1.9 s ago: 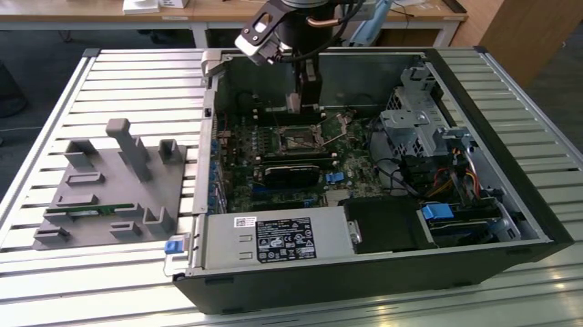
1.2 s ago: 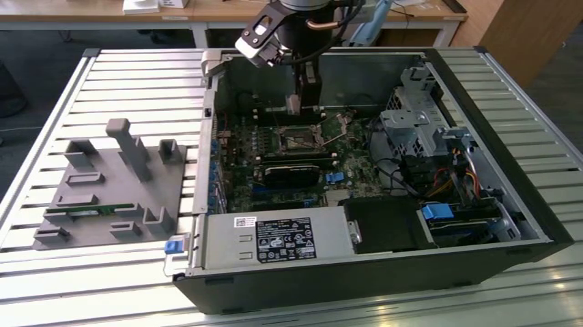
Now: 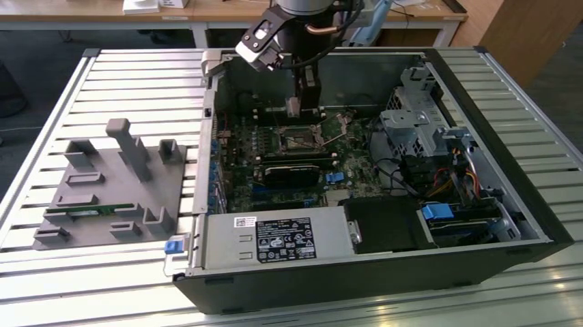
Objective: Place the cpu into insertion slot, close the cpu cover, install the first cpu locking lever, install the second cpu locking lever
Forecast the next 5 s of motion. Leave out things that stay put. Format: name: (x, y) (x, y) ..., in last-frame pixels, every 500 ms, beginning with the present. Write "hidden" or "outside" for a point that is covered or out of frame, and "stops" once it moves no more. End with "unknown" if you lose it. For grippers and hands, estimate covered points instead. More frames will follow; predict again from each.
cpu chip: (307, 111) (307, 112) (307, 114) (306, 116) (306, 118) stops

